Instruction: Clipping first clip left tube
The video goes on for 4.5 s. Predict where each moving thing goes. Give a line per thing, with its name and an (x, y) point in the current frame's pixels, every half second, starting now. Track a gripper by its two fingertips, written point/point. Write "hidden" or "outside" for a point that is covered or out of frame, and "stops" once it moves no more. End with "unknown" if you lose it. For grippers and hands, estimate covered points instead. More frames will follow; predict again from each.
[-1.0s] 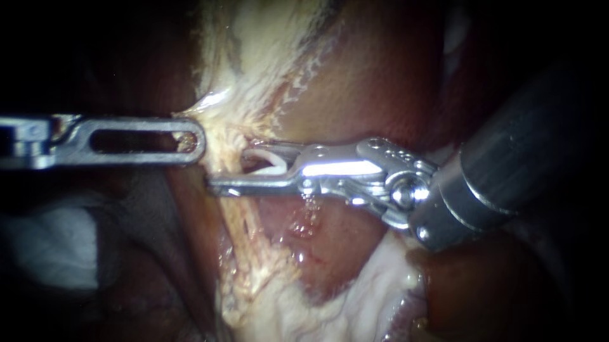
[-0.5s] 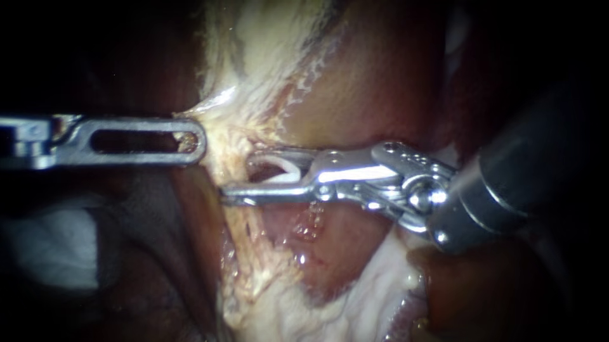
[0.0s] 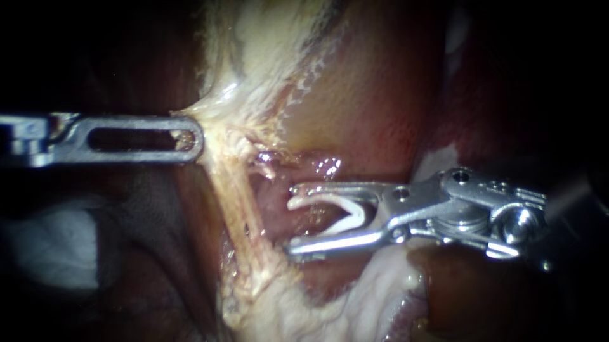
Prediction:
white surgical clip: (328, 218) (297, 245) (268, 247) (265, 246) (255, 244) (258, 240) (251, 272) (230, 280) (224, 273) (223, 265)
right gripper: (291, 189)/(287, 250) (259, 217)/(254, 281) (234, 225)/(229, 280) (232, 226)/(228, 276) (226, 224)/(218, 275) (229, 219)/(222, 272) (214, 253)/(218, 311) (189, 262)/(196, 319) (184, 261)/(188, 298) (184, 260)/(186, 276)

